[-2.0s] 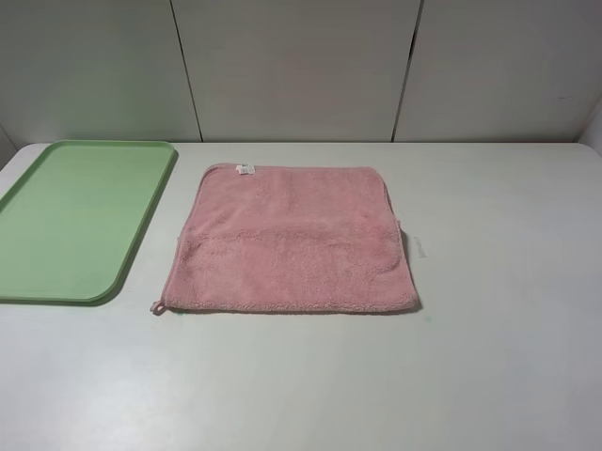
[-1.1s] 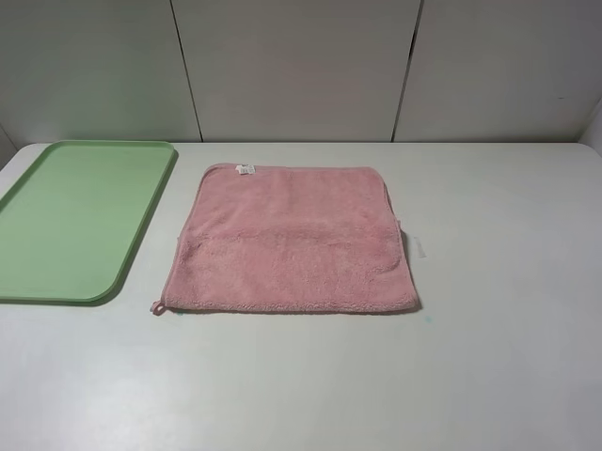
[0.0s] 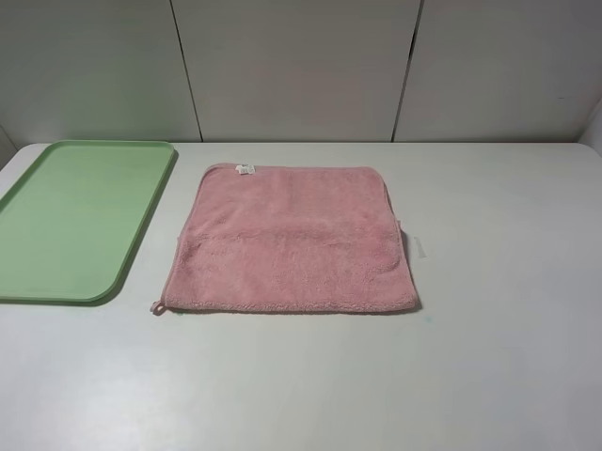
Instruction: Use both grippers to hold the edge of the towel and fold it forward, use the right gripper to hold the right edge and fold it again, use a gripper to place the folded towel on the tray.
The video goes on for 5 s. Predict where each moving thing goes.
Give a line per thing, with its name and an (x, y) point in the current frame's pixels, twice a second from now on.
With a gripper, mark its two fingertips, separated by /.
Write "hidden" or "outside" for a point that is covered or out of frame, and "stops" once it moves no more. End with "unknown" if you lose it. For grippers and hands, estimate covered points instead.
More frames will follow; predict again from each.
left gripper: outside outside outside outside outside (83, 319)/(86, 220) (101, 302)/(104, 204) (128, 257)/(128, 161) (156, 288)/(154, 201) (162, 311)/(166, 232) (163, 321)/(175, 246)
right gripper: outside outside outside outside outside (545, 231)/(583, 118) (518, 244)/(541, 141) (484, 260)/(489, 170) (470, 266)/(472, 183) (460, 275)/(460, 196) (448, 284)/(447, 209)

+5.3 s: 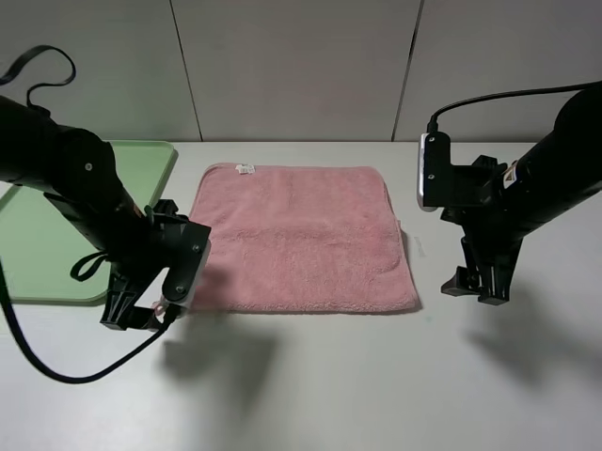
left gripper: (165, 326)/(181, 253) (170, 330)/(186, 259) (172, 331)/(188, 261) (172, 332)/(188, 261) (172, 332)/(188, 261) (172, 332)/(188, 261) (172, 331)/(188, 261) (174, 327)/(187, 266) (176, 314)/(182, 281) (174, 304)/(177, 291) (173, 301)/(175, 295)
right gripper: (441, 289)/(440, 217) (435, 283)/(435, 211) (432, 281)/(430, 209) (416, 295)/(416, 223) (398, 324)/(398, 254) (394, 333)/(392, 266) (393, 336)/(390, 270) (388, 327)/(387, 271) (384, 311)/(383, 276) (383, 302)/(383, 283) (384, 300)/(385, 288)

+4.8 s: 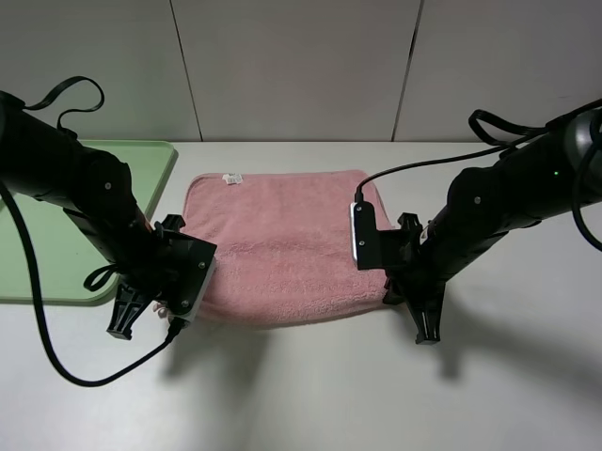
pink towel: (284, 248) (284, 249) (282, 249) (278, 247) (275, 249) (279, 257) (280, 260) (280, 262) (280, 268) stops
left gripper: (173, 301)/(175, 294) (172, 302)/(173, 295) (162, 300)/(164, 293) (146, 293)/(148, 286) (131, 289)/(133, 281) (131, 284)/(132, 276) (129, 283)/(129, 274) (128, 275)/(127, 267) (131, 268)/(130, 260) (146, 258)/(146, 250) (158, 245)/(158, 238)
right gripper: (384, 300)/(385, 288) (384, 301)/(385, 291) (388, 301)/(389, 292) (393, 289)/(396, 281) (403, 274)/(406, 267) (421, 266)/(424, 259) (428, 267)/(432, 259) (422, 262)/(425, 255) (412, 267)/(415, 261) (401, 252)/(403, 246) (394, 244)/(396, 237)

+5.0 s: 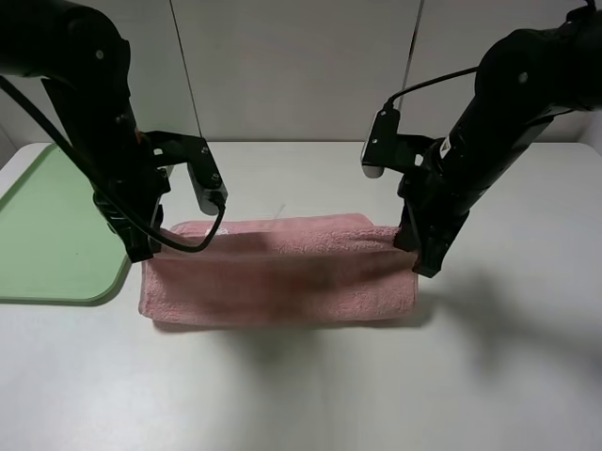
left gripper: (158, 245)/(158, 239) (163, 243)/(163, 236) (168, 241)/(168, 234) (170, 240)/(170, 233) (172, 249)/(170, 225) (176, 260)/(170, 216) (173, 263)/(167, 219) (170, 267)/(165, 222) outside outside outside
right gripper: (394, 244)/(396, 238) (391, 237)/(393, 230) (387, 229)/(389, 223) (386, 226)/(388, 218) (381, 228)/(388, 206) (368, 222)/(381, 186) (359, 231)/(374, 194) (351, 240)/(367, 201) (348, 244)/(364, 204) stops

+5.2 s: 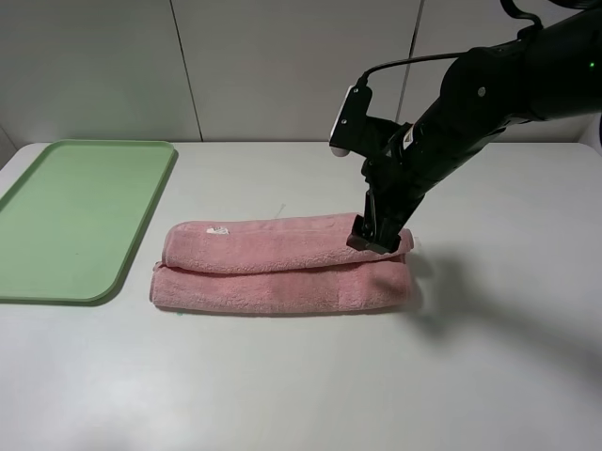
right gripper: (347, 244)/(364, 205) (346, 243)/(363, 204) (345, 242)/(362, 204) (343, 239)/(361, 201) (341, 235)/(359, 198) (341, 244)/(358, 207) (330, 260)/(346, 224) (304, 272)/(320, 237) (293, 277)/(309, 244) (291, 275)/(307, 243) (285, 247)/(300, 215)

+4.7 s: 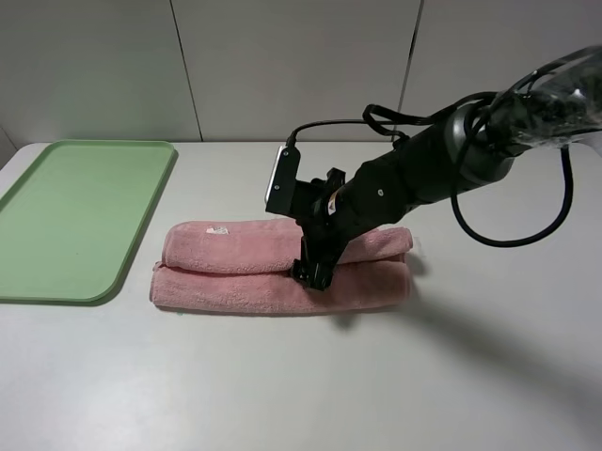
pink towel: (281, 266) (282, 264) (282, 261) (282, 261) (282, 261) (282, 261) (285, 261) (288, 260) (292, 260) (296, 259) (334, 262)
right gripper: (291, 274)/(307, 242) (289, 230)/(304, 198) (315, 186)/(334, 155) (334, 176)/(373, 152) (370, 201)/(429, 190) (381, 235)/(447, 235) (379, 247)/(432, 249) (382, 251)/(416, 252) (386, 255)/(400, 254) (390, 258)/(396, 257) (429, 248)/(435, 247)

